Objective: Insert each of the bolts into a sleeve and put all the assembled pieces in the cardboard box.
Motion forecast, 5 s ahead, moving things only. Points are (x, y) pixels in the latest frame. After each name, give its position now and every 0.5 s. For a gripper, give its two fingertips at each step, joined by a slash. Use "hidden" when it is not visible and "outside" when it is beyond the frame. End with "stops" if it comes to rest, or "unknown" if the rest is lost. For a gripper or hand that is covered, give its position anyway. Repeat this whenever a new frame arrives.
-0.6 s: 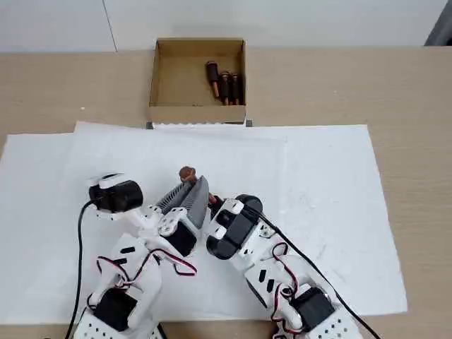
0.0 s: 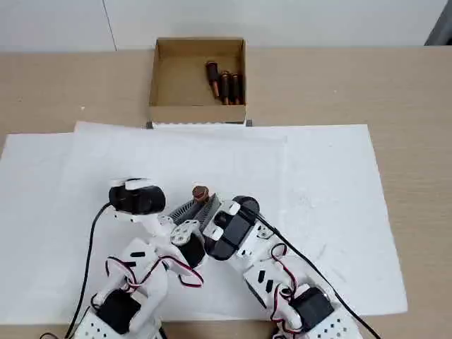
copper-coloured bolt: (211, 203) (220, 203) (228, 202) (237, 202) (255, 195) (273, 189) (266, 148) (250, 88) (231, 70) (218, 84) hidden
dark brown sleeve: hidden hidden hidden (234, 199) (253, 193) (271, 186) (264, 145) (248, 85) (230, 66) (215, 81) hidden
left gripper: (201, 198)/(215, 194) (194, 191)/(205, 189) (187, 184)/(195, 184) (179, 177)/(185, 179) (161, 180)/(167, 181) (143, 183)/(148, 183) (139, 184)/(145, 184) stops
right gripper: (211, 211)/(223, 202) (217, 209)/(229, 200) (222, 207)/(235, 198) (228, 205)/(242, 196) (245, 197)/(260, 190) (261, 190)/(278, 184) (254, 147)/(272, 141) (241, 87)/(255, 82) (224, 70)/(237, 65) (211, 84)/(225, 77) (212, 80)/(233, 70)

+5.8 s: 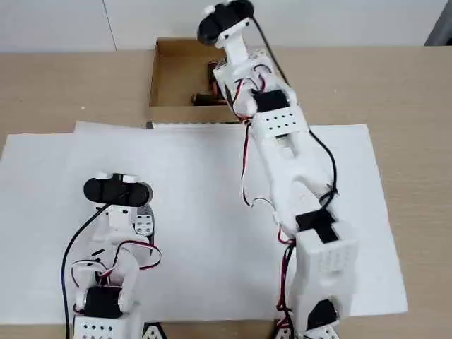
right gripper: (220, 64)/(241, 54) (236, 62)/(259, 54) (294, 97)/(317, 92) (308, 138)/(327, 134) (308, 178)/(322, 175) (306, 199)/(314, 197) (304, 197)/(311, 195) stops

